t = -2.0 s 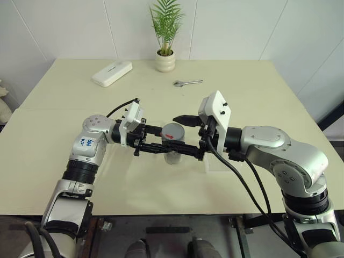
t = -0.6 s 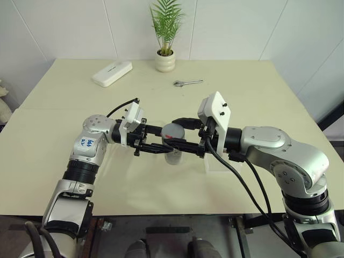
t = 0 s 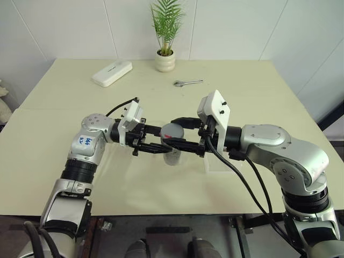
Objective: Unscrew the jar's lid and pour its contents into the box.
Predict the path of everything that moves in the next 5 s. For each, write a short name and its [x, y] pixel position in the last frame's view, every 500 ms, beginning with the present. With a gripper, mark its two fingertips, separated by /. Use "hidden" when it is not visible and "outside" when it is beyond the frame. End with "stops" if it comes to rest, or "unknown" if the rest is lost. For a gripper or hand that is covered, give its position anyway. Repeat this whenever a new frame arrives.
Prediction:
silver jar: [172, 150] [171, 152] [171, 152] [170, 151] [170, 148] [170, 149] [170, 148] [169, 155] [167, 163] [168, 153] [168, 127]
grey lid with red arrow: [172, 133] [172, 134] [171, 133] [170, 132] [169, 129] [168, 130] [168, 130] [177, 115] [185, 100] [199, 95] [257, 129]
left gripper: [173, 150]/[171, 134] [171, 152]/[170, 135] [171, 151]/[170, 135] [170, 150]/[169, 134] [170, 147]/[168, 131] [169, 148]/[167, 132] [169, 147]/[167, 131] [168, 157]/[167, 141] [166, 166]/[168, 152] [167, 156]/[167, 141] [169, 132]/[165, 118]
right gripper: [162, 140]/[170, 121] [163, 141]/[170, 123] [162, 141]/[168, 122] [162, 140]/[167, 121] [161, 137]/[166, 118] [160, 138]/[164, 119] [160, 138]/[164, 118] [168, 124]/[173, 103] [176, 111]/[182, 87] [189, 103]/[199, 83] [247, 130]/[258, 124]

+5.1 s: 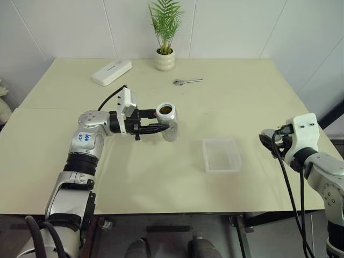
silver jar: [168, 122] [178, 114] [189, 107] [200, 99] [222, 110] [243, 116] [223, 110] [185, 100] [166, 104] [164, 113] [161, 121]
grey lid with red arrow: [268, 136] [269, 146] [268, 152] [267, 159] [269, 159] [271, 160] [270, 160] [269, 159] [266, 158] [264, 157] [262, 156]
small dark jar contents: hidden hidden hidden hidden hidden [226, 157] [220, 153] [215, 150] [212, 149] [210, 148] [208, 147]
left gripper: [170, 127]/[165, 113] [180, 119]/[176, 105] [190, 113]/[188, 98] [201, 106]/[200, 90] [224, 117]/[222, 106] [245, 124]/[241, 118] [226, 116]/[219, 111] [189, 103]/[179, 97] [170, 106]/[158, 99] [166, 117]/[154, 106] [162, 127]/[149, 113]
right gripper: [259, 135]/[270, 132] [256, 147]/[269, 141] [248, 157]/[265, 146] [241, 167]/[261, 152] [247, 168]/[267, 151] [253, 170]/[273, 152] [250, 169]/[269, 149] [246, 165]/[264, 145] [241, 163]/[257, 142] [239, 161]/[254, 140] [236, 159]/[251, 138]

